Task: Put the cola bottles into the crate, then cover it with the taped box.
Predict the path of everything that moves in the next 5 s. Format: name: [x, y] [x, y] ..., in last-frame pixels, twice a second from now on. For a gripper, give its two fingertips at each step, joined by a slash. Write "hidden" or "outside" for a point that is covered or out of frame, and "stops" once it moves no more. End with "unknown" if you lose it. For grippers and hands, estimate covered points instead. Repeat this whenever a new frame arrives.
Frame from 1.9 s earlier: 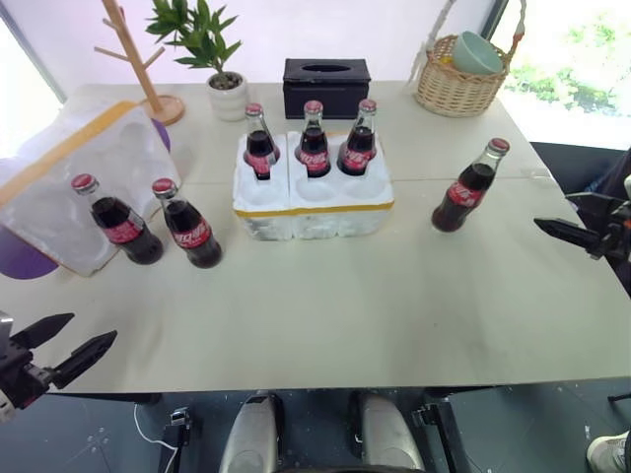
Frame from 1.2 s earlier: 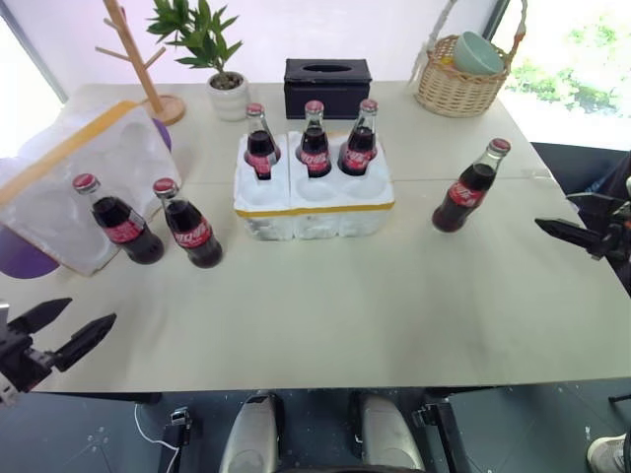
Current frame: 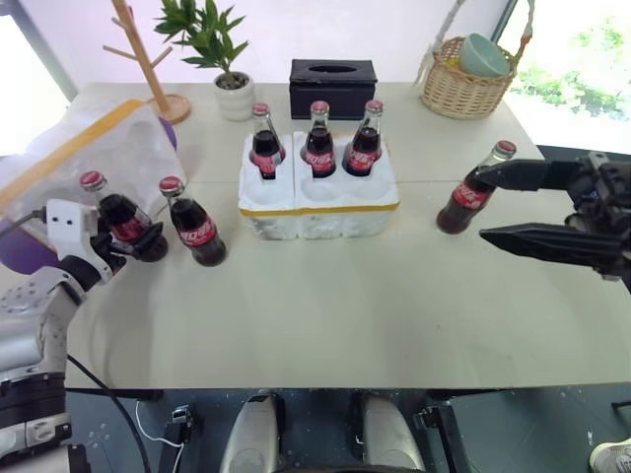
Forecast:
glass cola bottle: [123, 224] [130, 186] [124, 69] [246, 46] [321, 108] [328, 138] [327, 174] [323, 180] stops
left gripper: [123, 213]/[164, 225] [137, 185]/[168, 196] [131, 67]/[166, 90] [256, 43]/[287, 71] [327, 114]/[351, 130] [323, 141]/[353, 149] [317, 166]/[348, 178] [288, 97]/[314, 105] [111, 189]/[146, 216] [142, 215]/[178, 241] [172, 218]/[207, 234]
right gripper: [474, 174]/[479, 233] [472, 165]/[469, 219] [485, 161]/[477, 210] [491, 163]/[475, 207] [490, 160]/[470, 202] [481, 160]/[457, 202] [476, 165]/[452, 207] [462, 167]/[441, 209] [452, 171]/[433, 211] [439, 174]/[425, 215] [437, 172]/[423, 213]

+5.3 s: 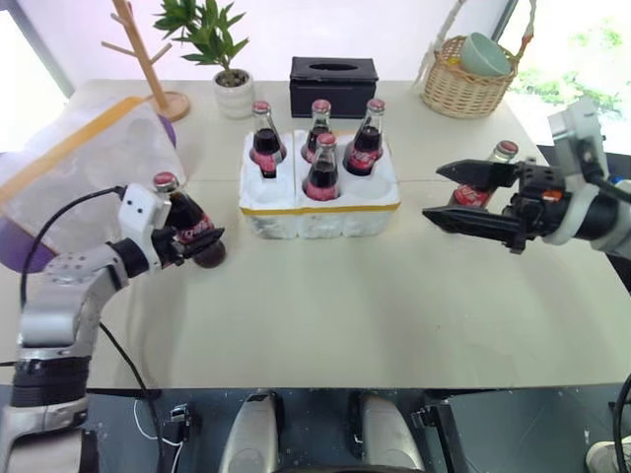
glass cola bottle: [191, 224] [203, 161] [256, 149] [266, 170] [268, 178] [269, 182] [269, 182] [266, 183] [260, 183] stops
glass cola bottle: [474, 192] [474, 192] [474, 192] [474, 192] [474, 192] [474, 192] [473, 193] [453, 167] [408, 125] [367, 173] [365, 177]
left gripper: [189, 221]/[225, 230] [213, 162]/[243, 177] [263, 154]/[290, 168] [271, 181]/[294, 200] [272, 194]/[288, 231] [278, 201]/[292, 247] [289, 198]/[304, 243] [286, 194]/[303, 240] [271, 192]/[290, 235] [257, 190]/[278, 234] [133, 195]/[161, 237]
right gripper: [436, 170]/[422, 212] [434, 169]/[418, 208] [433, 170]/[416, 209] [451, 181]/[429, 213] [490, 201]/[458, 218] [507, 205]/[468, 212] [488, 189]/[452, 195] [455, 159]/[424, 168] [406, 121]/[374, 134] [373, 166]/[343, 184] [406, 151]/[386, 184]

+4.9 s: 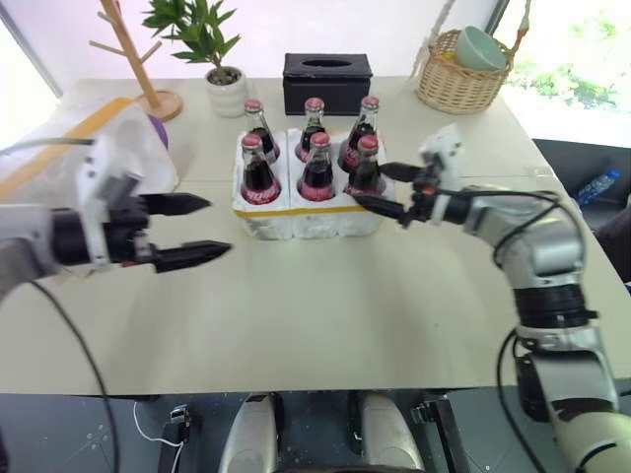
white foam box with yellow tape: [81, 185] [81, 185] [82, 185] [87, 181] [93, 177] [127, 87] [231, 50] [317, 84] [324, 91] [323, 96] [331, 101]
left gripper: [212, 203]/[233, 246] outside outside outside [25, 212]/[54, 239] [38, 131]/[68, 156] [123, 60]/[144, 84] [204, 78]/[219, 98] [211, 86]/[226, 105] [211, 90]/[226, 109] [219, 94]/[235, 113]
right gripper: [379, 168]/[352, 196] [419, 139]/[405, 177] [434, 128]/[426, 170] [446, 129]/[435, 170] [458, 129]/[445, 170] [469, 145]/[452, 184] [476, 152]/[455, 186] [481, 155]/[458, 184] [481, 164]/[459, 194] stops

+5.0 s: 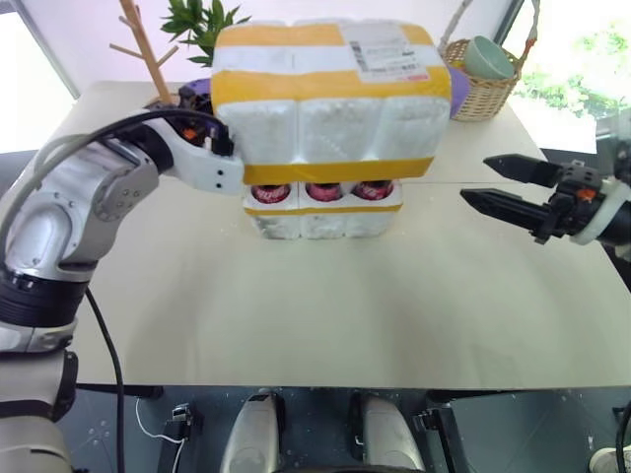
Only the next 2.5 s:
white foam box with yellow tape: [331, 101] [319, 99] [316, 95] [316, 90] [317, 81] [325, 95]
left gripper: [219, 94]/[235, 113] [209, 91]/[225, 110] [204, 86]/[220, 105] [202, 78]/[218, 98] [202, 61]/[217, 81] [217, 88]/[233, 107]

